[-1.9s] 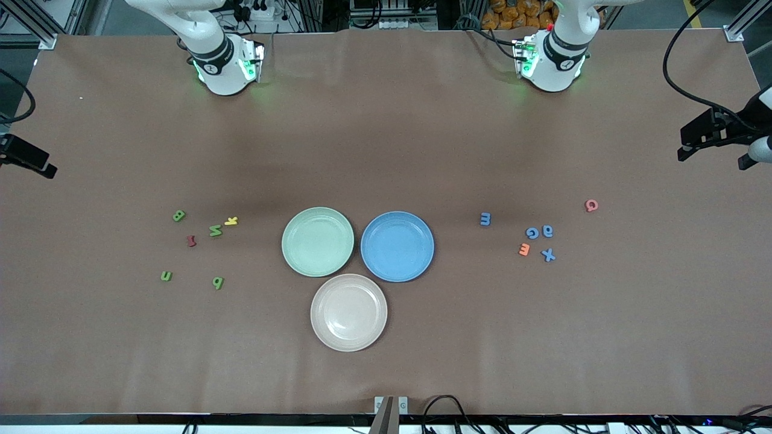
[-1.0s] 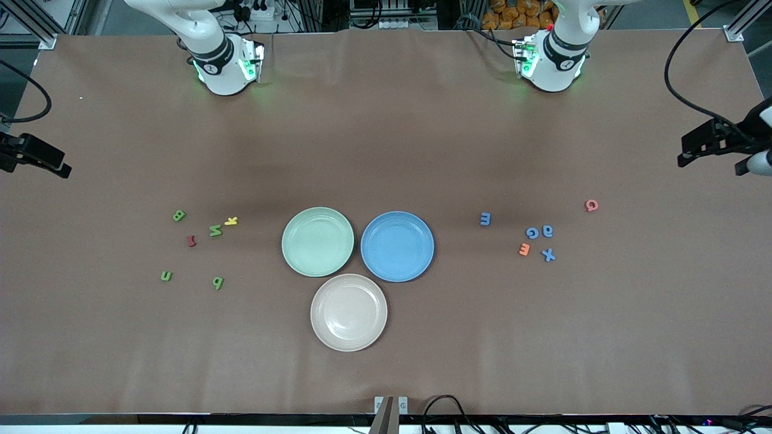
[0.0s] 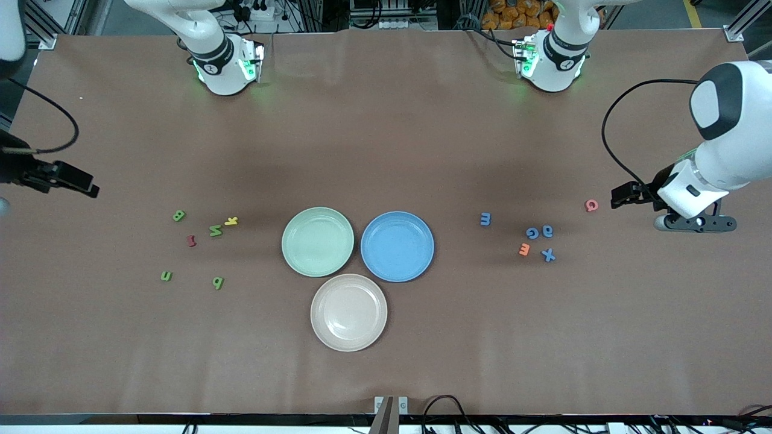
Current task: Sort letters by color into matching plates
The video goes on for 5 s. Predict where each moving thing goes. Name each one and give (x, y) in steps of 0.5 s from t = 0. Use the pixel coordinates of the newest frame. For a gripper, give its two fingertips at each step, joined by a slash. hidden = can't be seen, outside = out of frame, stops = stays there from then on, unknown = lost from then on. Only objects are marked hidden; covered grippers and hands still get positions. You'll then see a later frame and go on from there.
robot's left gripper: (614, 206)/(653, 208) (584, 216)/(619, 216) (563, 224)/(596, 223) (556, 236)/(587, 231) (552, 237)/(583, 233) (545, 238)/(576, 232) (544, 237)/(574, 231) (542, 236)/(572, 230) (537, 234)/(567, 227) stops
robot's right gripper: (54, 190)/(98, 194) (88, 212)/(125, 217) (109, 210)/(140, 222) (130, 207)/(151, 227) (147, 211)/(163, 234) (156, 211)/(171, 233) (162, 206)/(177, 228) (166, 202)/(181, 224) (172, 204)/(183, 220) (177, 206)/(186, 220) (180, 211)/(185, 219)

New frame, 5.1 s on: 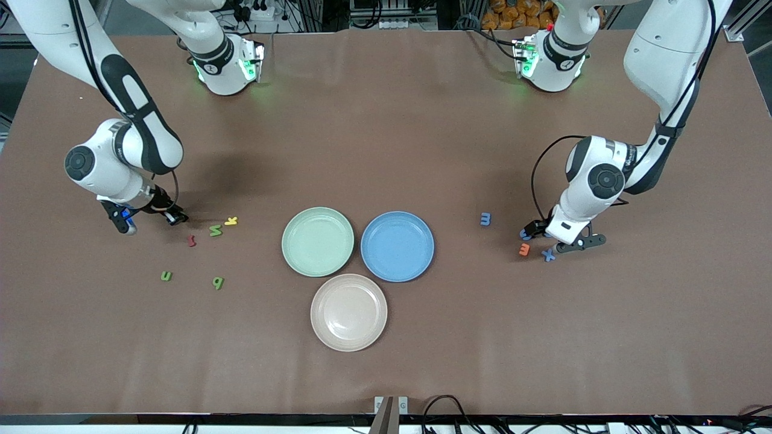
green letter B: (180, 216) (180, 216) (181, 216) (198, 225) (229, 232) (268, 235) (302, 241) (312, 246) stops
blue letter g: hidden (548, 231) (548, 231) (547, 231) (540, 231) (522, 232) (501, 229) hidden hidden hidden hidden
robot's left gripper: (534, 236)/(563, 230) (539, 235)/(568, 230) (535, 233)/(564, 228) (542, 234)/(556, 232) (539, 234)/(547, 233) (521, 236)/(530, 235) (486, 226)/(495, 225) (456, 213)/(465, 211) (432, 213)/(441, 210) (417, 215)/(425, 211) (416, 227)/(427, 222)
robot's right gripper: (180, 211)/(185, 219) (180, 212)/(185, 218) (181, 212)/(187, 217) (197, 224)/(205, 228) (225, 230)/(233, 233) (265, 236)/(274, 237) (302, 237)/(313, 238) (280, 239)/(312, 243) (237, 254)/(269, 258) (204, 263)/(237, 267) (197, 276)/(229, 280)

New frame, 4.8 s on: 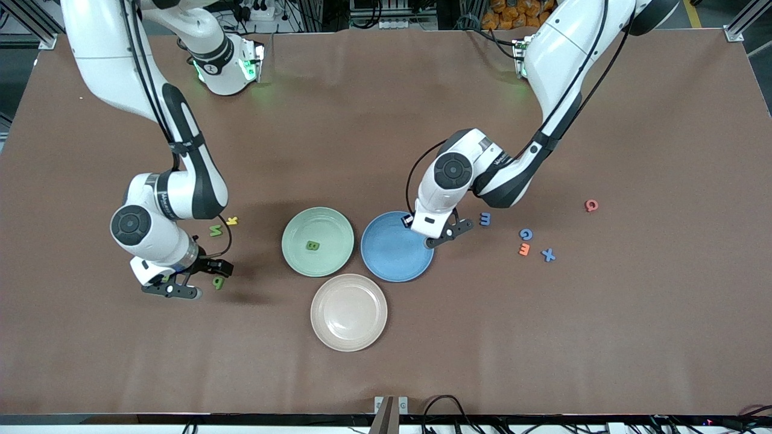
robot's left gripper: (416, 224)/(424, 220) (414, 233)/(437, 222) (445, 242)/(476, 232) (472, 249)/(503, 240) (491, 248)/(521, 238) (501, 243)/(532, 233) (512, 240)/(541, 231) (514, 240)/(542, 231) (514, 239)/(541, 230) (523, 238)/(533, 235) (524, 236)/(535, 233)
robot's right gripper: (195, 270)/(227, 274) (199, 278)/(230, 282) (201, 279)/(231, 284) (205, 280)/(231, 284) (209, 282)/(230, 285) (212, 285)/(225, 286) (211, 285)/(221, 286) (211, 285)/(220, 286) (220, 274)/(229, 276) (265, 263)/(274, 266) (304, 246)/(312, 250)

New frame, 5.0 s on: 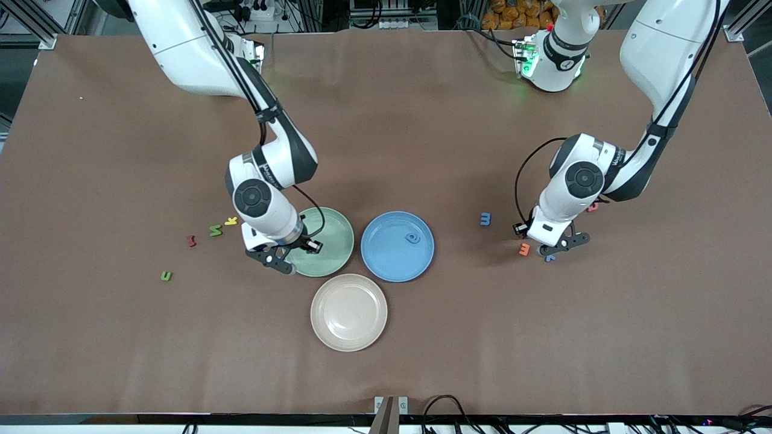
robot's left gripper: (524, 236)/(535, 233) (512, 240)/(523, 236) (493, 239)/(504, 234) (460, 237)/(470, 232) (435, 240)/(446, 234) (414, 237)/(425, 232) (399, 236)/(417, 228) (408, 246)/(439, 235) (456, 258)/(487, 249) (486, 261)/(517, 251) (533, 263)/(563, 251)
robot's right gripper: (304, 246)/(313, 250) (296, 238)/(321, 250) (261, 245)/(288, 261) (225, 251)/(246, 272) (208, 248)/(218, 278) (209, 236)/(217, 264) (208, 222)/(217, 249) (210, 220)/(219, 245) (214, 228)/(219, 239) (213, 227)/(218, 235) (206, 232)/(212, 240)

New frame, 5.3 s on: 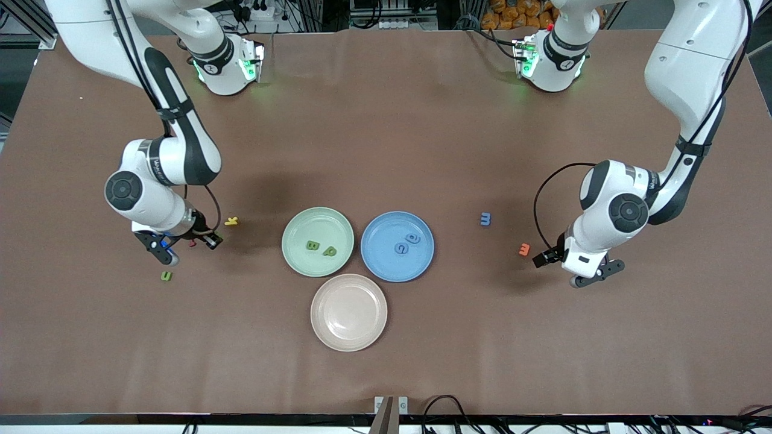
blue letter X: hidden hidden hidden hidden (549, 253) (553, 252) (557, 254) (554, 253) (549, 247) (523, 238) (492, 229)
robot's left gripper: (540, 265)/(568, 252) (539, 262)/(563, 245) (541, 261)/(565, 245) (541, 261)/(565, 245) (551, 260)/(561, 254) (554, 260)/(561, 255) (559, 262)/(566, 257) (558, 260)/(566, 254) (550, 250)/(559, 244) (526, 242)/(535, 235) (495, 234)/(503, 227)
robot's right gripper: (213, 234)/(220, 241) (239, 233)/(248, 238) (272, 232)/(282, 237) (295, 238)/(306, 241) (284, 235)/(314, 245) (239, 253)/(270, 262) (194, 265)/(226, 270) (151, 269)/(182, 272) (140, 274)/(171, 277) (150, 274)/(180, 276) (153, 273)/(182, 275)

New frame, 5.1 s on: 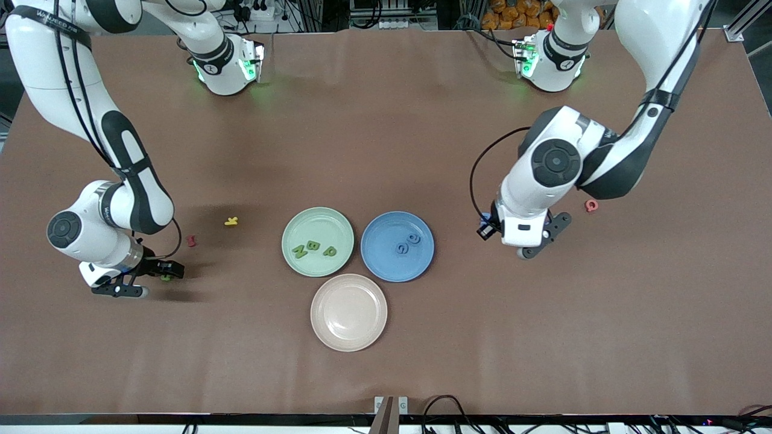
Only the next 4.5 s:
green letter U: (166, 276) (166, 276) (165, 276) (170, 276) (197, 275) hidden hidden (321, 240) stops
blue letter X: (486, 227) hidden hidden hidden (410, 258) stops
robot's left gripper: (489, 232)/(497, 225) (459, 222)/(466, 215) (423, 222)/(431, 215) (394, 227)/(402, 221) (387, 236)/(409, 217) (416, 244)/(442, 225) (442, 236)/(472, 226) (458, 223)/(491, 220) (467, 209)/(498, 208) (488, 217)/(519, 214)
robot's right gripper: (155, 273)/(181, 275) (158, 275)/(172, 275) (159, 275)/(168, 275) (164, 275)/(172, 275) (197, 274)/(204, 277) (241, 265)/(248, 269) (284, 248)/(290, 252) (317, 231)/(324, 236) (293, 232)/(315, 244) (233, 249)/(263, 258)

